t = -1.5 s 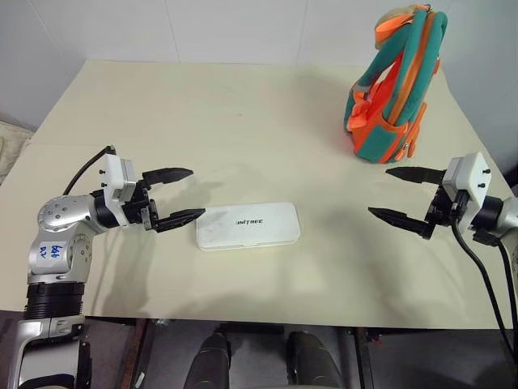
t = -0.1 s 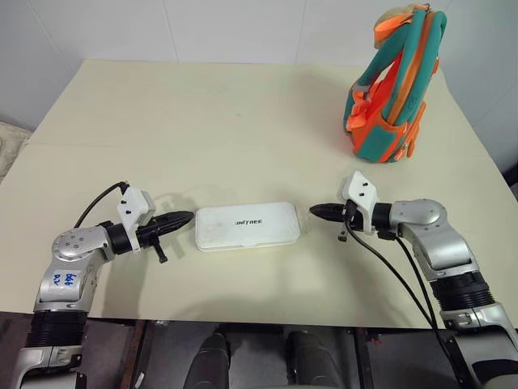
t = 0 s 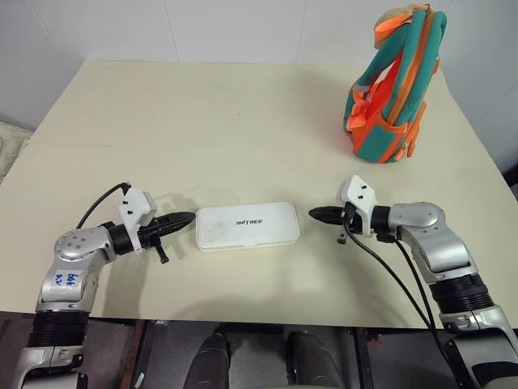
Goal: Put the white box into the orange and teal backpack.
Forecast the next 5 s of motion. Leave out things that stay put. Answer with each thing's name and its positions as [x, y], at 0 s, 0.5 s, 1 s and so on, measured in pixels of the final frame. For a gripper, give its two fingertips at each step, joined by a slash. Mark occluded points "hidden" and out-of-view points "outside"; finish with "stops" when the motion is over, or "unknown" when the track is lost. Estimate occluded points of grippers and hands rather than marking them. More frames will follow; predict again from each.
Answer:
white box: [248, 226] [253, 226] [259, 227] [270, 229] [274, 231] [274, 231] [274, 231] [276, 233] [276, 231] [271, 223] [245, 214]
left gripper: [195, 214]/[196, 216] [201, 216]/[202, 218] [207, 218]/[208, 220] [218, 219]/[219, 221] [209, 215]/[215, 226] [206, 212]/[218, 229] [226, 219]/[237, 233] [236, 230]/[247, 237] [242, 231]/[251, 234] [237, 224]/[245, 226] [214, 220]/[221, 220]
right gripper: [309, 211]/[308, 214] [311, 218]/[310, 221] [313, 225]/[312, 227] [321, 234]/[321, 237] [331, 233]/[327, 247] [344, 218]/[331, 241] [335, 228]/[323, 250] [327, 224]/[313, 246] [327, 219]/[311, 241] [341, 195]/[322, 213] [402, 113]/[370, 121]

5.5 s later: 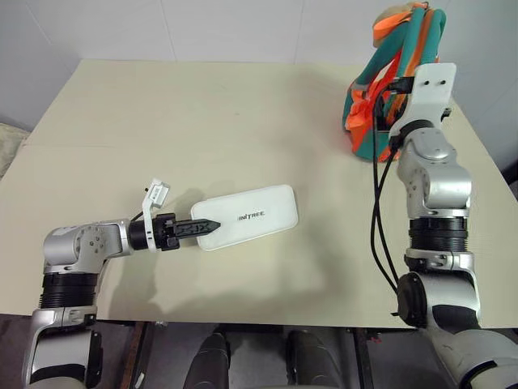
white box: [244, 217] [246, 217] [252, 216] [255, 216] [255, 216] [256, 216] [252, 216] [247, 216] [240, 209] [203, 189] [186, 181]
orange and teal backpack: [393, 88] [389, 88] [431, 109] [457, 127] [453, 128] [449, 129] [442, 128] [436, 125] [403, 123] [340, 133] [346, 158]
tan plush zipper charm: [392, 22] [388, 22] [413, 43] [432, 60] [426, 62] [419, 64] [411, 64] [406, 62] [370, 69] [288, 109] [311, 140]
left gripper: [214, 223]/[221, 224] [215, 224]/[223, 225] [220, 222]/[228, 223] [223, 221]/[231, 222] [223, 221]/[231, 222] [223, 221]/[231, 223] [220, 222]/[228, 224] [216, 223]/[223, 224] [209, 218]/[216, 219] [169, 203]/[177, 204] [150, 202]/[157, 203]
right gripper: [420, 92]/[380, 96] [414, 88]/[388, 88] [459, 116]/[444, 121] [488, 143]/[475, 152] [467, 142]/[442, 155] [446, 141]/[410, 158] [418, 133]/[380, 148] [391, 114]/[361, 121] [359, 120]/[342, 124] [307, 175]/[297, 173] [342, 208]/[336, 208]

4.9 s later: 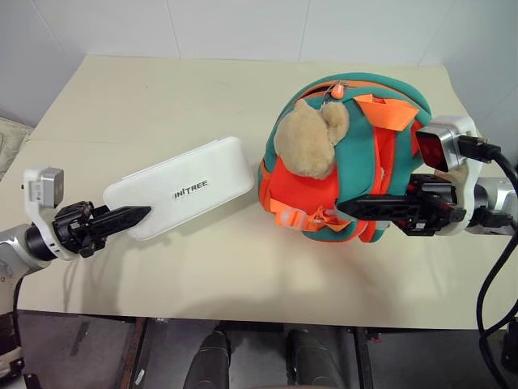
white box: [180, 188] [211, 155] [223, 121] [240, 133] [250, 147] hidden hidden hidden hidden hidden hidden
orange and teal backpack: [345, 156] [350, 163] [351, 175] [355, 171] [357, 172] [358, 170] [353, 171] [350, 171] [348, 171] [345, 167] [344, 164]
tan plush zipper charm: [309, 139] [316, 143] [316, 165] [313, 155] [309, 155] [303, 150] [299, 151] [298, 152] [283, 146] [249, 150] [242, 186]
left gripper: [145, 207]/[151, 208] [170, 178]/[178, 181] [174, 151]/[182, 151] [197, 146]/[205, 157] [234, 149]/[241, 164] [299, 153]/[303, 167] [268, 130]/[267, 163] [285, 123]/[276, 174] [275, 120]/[273, 155] [243, 133]/[244, 153] [242, 174]/[242, 189]
right gripper: [342, 206]/[335, 206] [345, 216]/[338, 217] [345, 232]/[338, 233] [343, 229]/[336, 231] [337, 227]/[330, 229] [325, 224]/[317, 224] [323, 226]/[315, 228] [322, 224]/[314, 225] [321, 224]/[313, 224] [315, 220]/[307, 220] [308, 214]/[300, 213]

